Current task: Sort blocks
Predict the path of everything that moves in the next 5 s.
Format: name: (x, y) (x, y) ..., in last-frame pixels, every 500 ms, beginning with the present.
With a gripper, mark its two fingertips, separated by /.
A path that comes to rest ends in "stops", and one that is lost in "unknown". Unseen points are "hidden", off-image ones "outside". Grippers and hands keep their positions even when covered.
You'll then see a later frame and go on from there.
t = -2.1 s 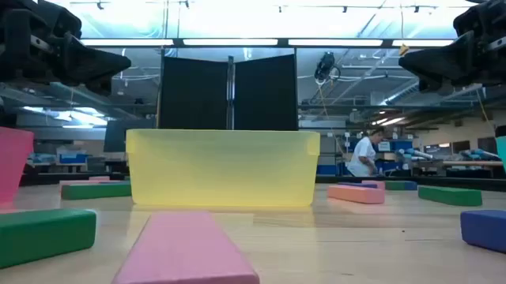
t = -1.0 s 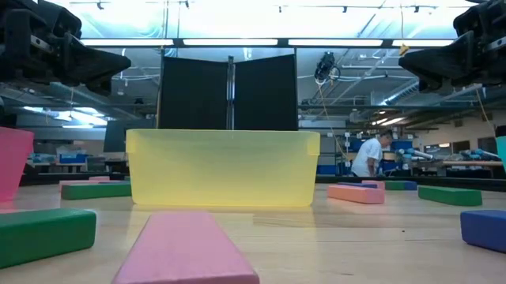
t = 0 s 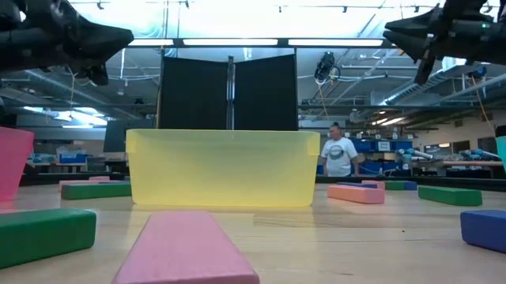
green block: (449, 196) (449, 196) (449, 196) (449, 196) (449, 196) (453, 196) (460, 178) (484, 88) hidden hidden hidden
robot's left gripper: (133, 38)/(132, 34) (140, 53)/(139, 49) (148, 72)/(148, 67) (148, 73)/(150, 63) (148, 73)/(150, 63) (148, 73)/(150, 63) (148, 73)/(150, 63) (148, 80)/(150, 69) (148, 86)/(151, 76) (132, 108)/(144, 102) (102, 139)/(117, 142)
robot's right gripper: (384, 27)/(383, 34) (353, 38)/(353, 44) (373, 102)/(376, 108) (411, 149)/(428, 153) (421, 184)/(449, 181) (422, 202)/(447, 200) (419, 198)/(430, 196) (411, 95)/(413, 101) outside outside (394, 24)/(398, 54)

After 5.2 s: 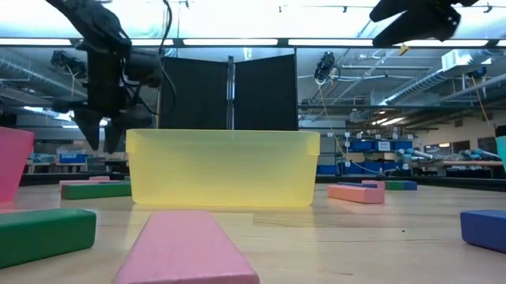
pink block: (100, 180) (100, 180) (101, 180) (106, 172) (112, 134) (118, 95) hidden hidden hidden hidden hidden
robot's left gripper: (96, 150)/(111, 154) (92, 166)/(108, 169) (92, 181)/(108, 184) (97, 184)/(105, 186) (110, 153)/(118, 154) (128, 95)/(132, 89) (35, 65)/(31, 50) outside outside (130, 29)/outside (161, 15)/outside
robot's right gripper: (373, 20)/(375, 45) (373, 32)/(370, 50) (364, 43)/(364, 56) (361, 38)/(361, 52) (355, 27)/(356, 43) (331, 50)/(338, 59) (321, 61)/(330, 70) (319, 65)/(328, 73) (318, 63)/(328, 72) (328, 93)/(344, 101) (343, 148)/(364, 152)

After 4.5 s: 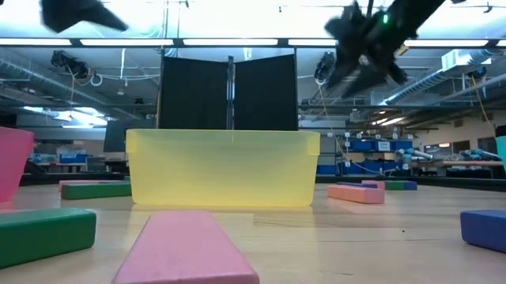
blue block: (357, 187) (357, 187) (357, 187) (362, 187) (303, 104) (247, 116) (192, 188) stops
robot's left gripper: (130, 29)/outside (161, 15)/outside outside outside (143, 21)/(157, 2) (139, 82)/(158, 77) (128, 116)/(147, 118) (127, 160)/(146, 161) (123, 174)/(144, 175) (120, 184)/(141, 186) (126, 184)/(134, 185)
robot's right gripper: (328, 93)/(344, 101) (343, 148)/(364, 152) (347, 189)/(374, 187) (355, 192)/(365, 191) (305, 113)/(312, 117) (239, 86)/(252, 102) (252, 18)/(267, 43) outside/(290, 11) outside/(288, 24) stops

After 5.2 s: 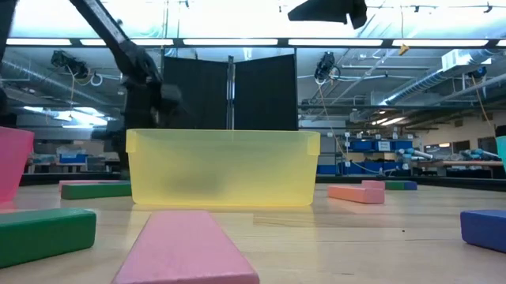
green block: hidden (213, 100) (323, 57) (443, 38) hidden hidden hidden hidden hidden hidden hidden
robot's left gripper: (129, 172)/(137, 173) (218, 107)/(224, 102) (325, 65)/(331, 55) (472, 54)/(486, 36) outside outside outside (457, 19)/(463, 14) (459, 11)/(459, 10) (387, 30)/(387, 29) (236, 6)/(236, 5)
robot's right gripper: outside/(291, 16) outside outside outside outside outside outside outside outside outside outside

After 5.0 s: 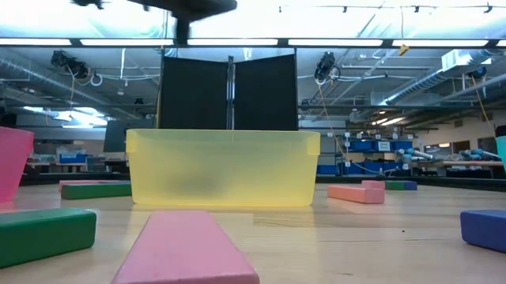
salmon pink block: (356, 193) (356, 193) (356, 193) (358, 193) (332, 115) (187, 42) hidden hidden hidden hidden hidden
robot's left gripper: (236, 6)/(236, 5) (167, 13)/(167, 13) (162, 11)/(162, 11) (162, 13)/(162, 12) (162, 13)/(162, 12) (159, 12)/(159, 11) (149, 6)/(149, 5) (149, 7)/(149, 6) (148, 14)/(149, 13) (158, 67)/(159, 66) (121, 138)/(125, 135)
robot's right gripper: outside (363, 114)/(377, 129) (354, 187)/(381, 193) (365, 205)/(384, 205) (346, 130)/(355, 135) (193, 32)/(201, 45) outside/(13, 20) outside outside/(57, 15) (230, 8)/(244, 30) outside/(335, 16)

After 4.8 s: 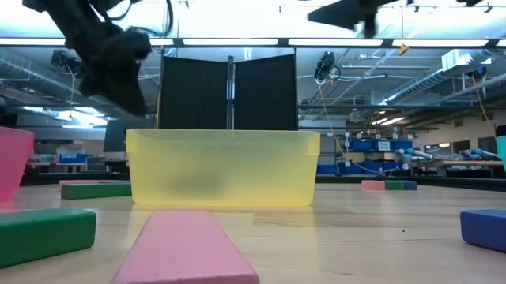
pink block: (89, 185) (89, 185) (87, 185) (90, 184) (95, 120) hidden hidden hidden hidden hidden hidden
robot's left gripper: (139, 117)/(143, 114) (98, 159)/(100, 162) (85, 184)/(85, 191) (82, 193)/(82, 196) (125, 124)/(127, 125) outside outside (118, 33)/(106, 15) outside (225, 9)/(239, 2) (169, 1)/outside
robot's right gripper: outside/(309, 17) outside/(345, 13) outside/(345, 12) outside/(345, 11) outside/(345, 10) outside/(345, 9) outside/(343, 5) (331, 5)/(340, 23) (318, 88)/(331, 98) (290, 112)/(302, 116) (274, 121)/(285, 125)

